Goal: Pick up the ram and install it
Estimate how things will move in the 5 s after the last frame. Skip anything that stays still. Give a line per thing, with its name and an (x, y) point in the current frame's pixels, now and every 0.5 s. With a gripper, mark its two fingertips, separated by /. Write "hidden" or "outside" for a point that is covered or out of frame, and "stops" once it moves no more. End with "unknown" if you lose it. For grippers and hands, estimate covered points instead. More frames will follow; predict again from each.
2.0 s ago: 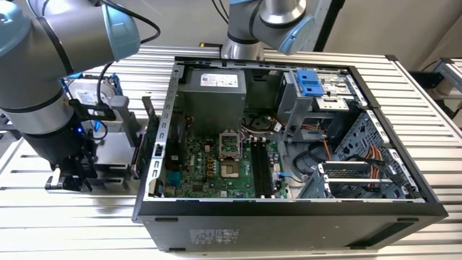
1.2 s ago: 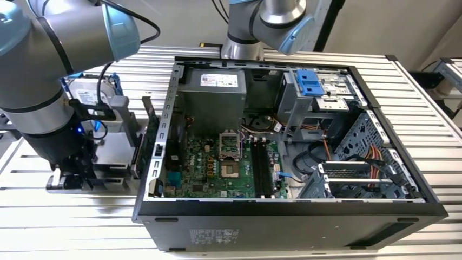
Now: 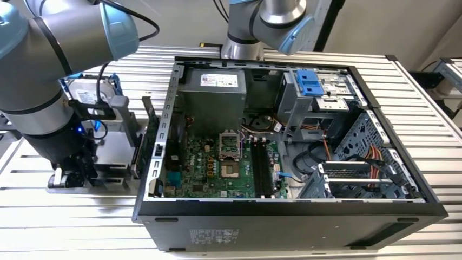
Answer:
gripper: (94, 160)/(81, 198) (94, 161)/(80, 199) (94, 162)/(80, 200) (90, 183)/(90, 183) stops

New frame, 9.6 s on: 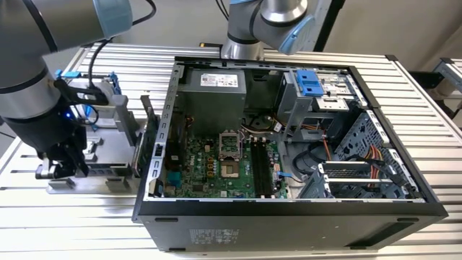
gray RAM stick: (80, 172) (79, 171) (78, 170) (77, 169) (76, 167) (75, 166) (74, 165) (73, 163) (72, 162) (71, 160) (70, 158)
gripper: (82, 174)/(82, 174) (82, 173)/(82, 173) (81, 172)/(81, 172) (80, 170)/(80, 170) (79, 169)/(79, 169) (78, 168)/(78, 168) (77, 166)/(77, 166) (76, 165)/(76, 165) (75, 163)/(75, 163) (73, 162)/(73, 162) (72, 160)/(72, 160)

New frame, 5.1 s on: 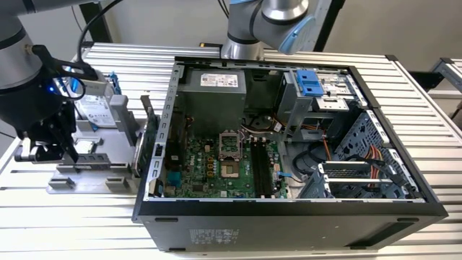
gray RAM stick: (69, 158) (68, 156) (67, 155) (67, 153) (66, 152) (66, 150) (66, 148) (66, 145) (65, 143) (64, 142) (63, 140)
gripper: (72, 160)/(72, 160) (70, 158)/(70, 158) (69, 156)/(69, 156) (68, 155)/(68, 155) (68, 153)/(68, 153) (68, 151)/(68, 151) (67, 149)/(67, 149) (67, 147)/(67, 147) (66, 144)/(66, 144) (66, 143)/(66, 143) (64, 141)/(64, 141)

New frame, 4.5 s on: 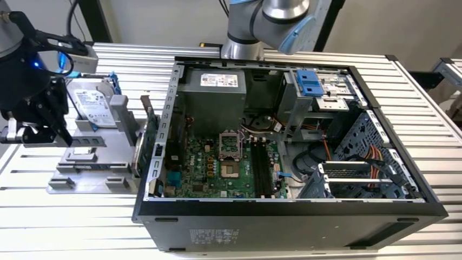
gray RAM stick: (64, 142) (63, 140) (62, 138) (60, 134) (58, 131) (57, 127) (55, 124) (53, 121) (51, 118) (49, 116) (48, 115)
gripper: (66, 143)/(66, 143) (64, 141)/(64, 141) (63, 139)/(63, 139) (62, 136)/(62, 136) (60, 132)/(60, 132) (59, 129)/(59, 129) (56, 125)/(56, 125) (54, 122)/(54, 122) (52, 119)/(52, 119) stops

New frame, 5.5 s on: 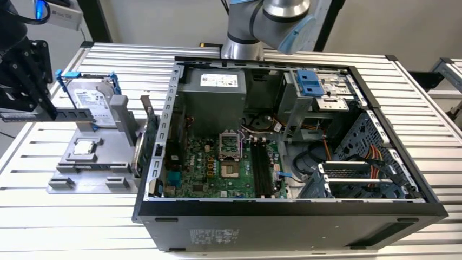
gray RAM stick: (48, 115) (50, 115) (55, 115) (59, 114) (64, 114) (67, 114) (71, 113) (75, 113) (79, 112) (83, 112) (89, 112)
gripper: (50, 116)/(50, 116) (53, 116)/(53, 116) (58, 116)/(58, 116) (63, 116)/(63, 116) (66, 115)/(66, 115) (69, 114)/(69, 114) (75, 114)/(75, 114) (80, 114)/(80, 114) (84, 113)/(84, 113) (89, 113)/(89, 113) (94, 113)/(94, 113)

